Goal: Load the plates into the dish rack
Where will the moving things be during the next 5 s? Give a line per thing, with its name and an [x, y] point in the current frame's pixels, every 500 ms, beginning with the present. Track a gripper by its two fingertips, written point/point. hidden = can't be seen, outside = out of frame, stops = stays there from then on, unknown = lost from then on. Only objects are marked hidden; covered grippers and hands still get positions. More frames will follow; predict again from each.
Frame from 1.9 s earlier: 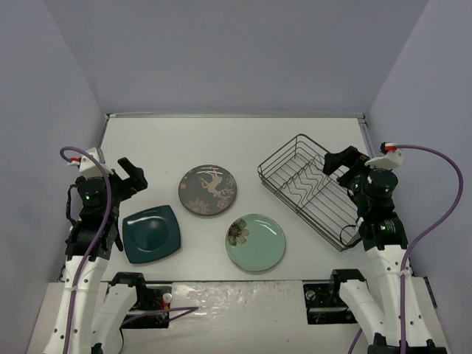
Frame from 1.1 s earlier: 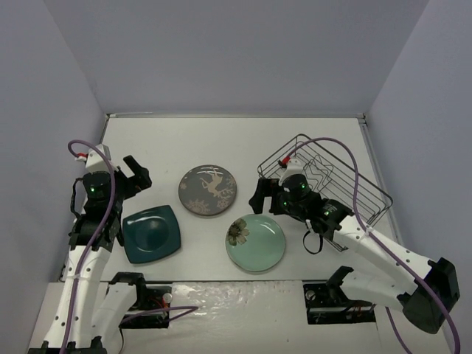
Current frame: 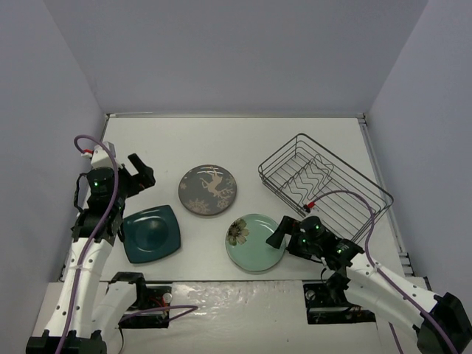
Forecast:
light green flower plate: [255, 242] [250, 242] [244, 241] [242, 242] [235, 244] [222, 243] [210, 245] [207, 246] [237, 237] [251, 204] [284, 162]
robot's left gripper: [126, 179]/[150, 169] [126, 178]/[150, 169] [125, 178]/[150, 169] [128, 178]/[152, 169] [130, 178]/[154, 169] [140, 181]/[162, 172] [141, 181]/[163, 172] [140, 180]/[161, 171] stops
robot's right gripper: [268, 242]/[288, 249] [267, 237]/[277, 241] [268, 235]/[277, 240] [265, 231]/[275, 235] [251, 241]/[265, 244] [237, 240]/[250, 245] [235, 242]/[239, 244] [233, 244]/[234, 244] [261, 238]/[261, 238] [272, 204]/[272, 204] [314, 131]/[314, 131]

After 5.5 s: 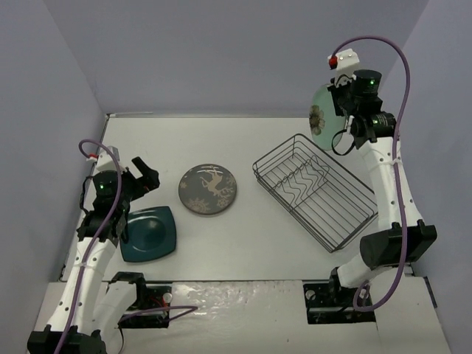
light green flower plate: [327, 117] [327, 131] [324, 143] [322, 157] stops
robot's left gripper: [132, 182]/[155, 172] [129, 183]/[153, 173] [127, 182]/[151, 172] [126, 182]/[151, 172] [127, 183]/[151, 173] [126, 184]/[150, 173] [128, 186]/[152, 176] [126, 183]/[150, 172] [133, 186]/[156, 175] [135, 189]/[157, 178] [134, 191]/[156, 180]
robot's right gripper: [341, 96]/[341, 96] [330, 108]/[330, 108] [322, 124]/[322, 124] [318, 138]/[318, 137] [314, 138]/[314, 138] [311, 145]/[319, 132] [310, 138]/[327, 117] [265, 112]/[290, 98] [224, 187]/[247, 186] [221, 197]/[239, 204] [221, 191]/[230, 197]

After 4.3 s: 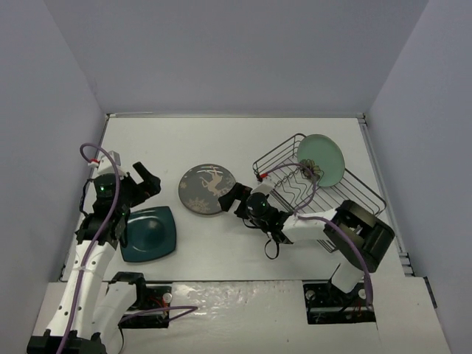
gray reindeer plate: [207, 190] [207, 189] [206, 188] [204, 192] [218, 171] [282, 132] [332, 131] [333, 146] [318, 150] [311, 154] [312, 150]
robot's left gripper: [135, 190]/[157, 179] [135, 191]/[157, 180] [134, 192]/[156, 180] [133, 191]/[155, 180] [132, 192]/[154, 180] [122, 197]/[145, 183] [109, 201]/[132, 185] stops
robot's right gripper: [223, 198]/[242, 204] [218, 191]/[232, 199] [228, 196]/[229, 197] [228, 197]/[228, 197] [236, 172]/[236, 172] [308, 99]/[308, 99] [352, 109]/[352, 109] [334, 120]/[334, 120] [316, 130]/[316, 130] [312, 129]/[312, 129] [316, 123]/[316, 123]

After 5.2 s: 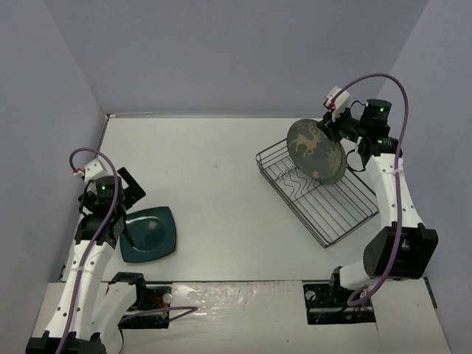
gray reindeer plate: [314, 149] [314, 159] [308, 159] [309, 166] stops
robot's left gripper: [110, 202]/[134, 186] [111, 202]/[134, 187] [110, 203]/[134, 187] [110, 203]/[134, 187] [110, 203]/[134, 187] [109, 200]/[132, 184] [120, 197]/[143, 181] [114, 225]/[133, 204] [113, 231]/[130, 208] stops
robot's right gripper: [318, 124]/[318, 124] [314, 135]/[314, 135] [310, 137]/[310, 137] [307, 146]/[308, 145] [301, 157]/[317, 139] [312, 120]/[338, 103] [257, 97]/[282, 85] [211, 146]/[230, 139] [174, 211]/[190, 207] [160, 218]/[173, 216] [159, 220]/[167, 219]

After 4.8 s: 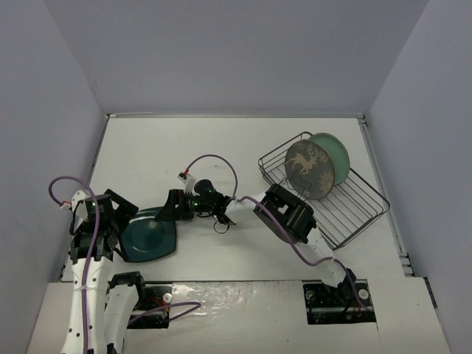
dark teal square plate: [147, 235] [146, 237] [154, 234] [188, 191] [236, 156] [277, 124] [301, 117] [308, 139] [308, 162] [305, 169] [302, 167]
robot's left gripper: [113, 230]/[130, 207] [112, 230]/[129, 207] [114, 229]/[130, 207] [117, 222]/[135, 201] [120, 214]/[136, 194] [123, 213]/[139, 193] [117, 215]/[134, 194] [116, 217]/[134, 196] [110, 209]/[130, 190] stops
robot's right gripper: [158, 220]/[170, 218] [163, 221]/[166, 221] [170, 223]/[170, 223] [201, 183]/[201, 183] [241, 138]/[241, 138] [290, 110]/[290, 110] [308, 88]/[308, 88] [315, 118]/[315, 118] [303, 136]/[303, 136] [297, 147]/[297, 146] [293, 146]/[293, 146]

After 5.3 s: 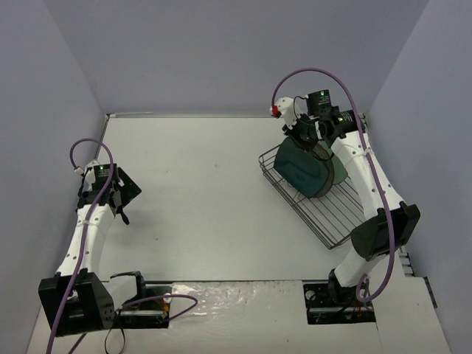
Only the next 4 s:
dark teal square plate: [301, 167] [305, 164] [304, 165] [297, 171] [295, 175] stops
robot's left gripper: [111, 211]/[131, 193] [113, 206]/[134, 190] [113, 207]/[134, 190] [113, 207]/[134, 191] [113, 206]/[134, 190] [112, 205]/[133, 190] [114, 196]/[137, 181] [121, 184]/[145, 170] [121, 193]/[145, 179]
robot's right gripper: [297, 144]/[297, 144] [306, 140]/[306, 140] [301, 145]/[301, 145] [295, 148]/[295, 148] [292, 153]/[293, 153] [287, 154]/[305, 136] [282, 116]/[309, 103] [237, 141]/[261, 135] [203, 188]/[224, 181]

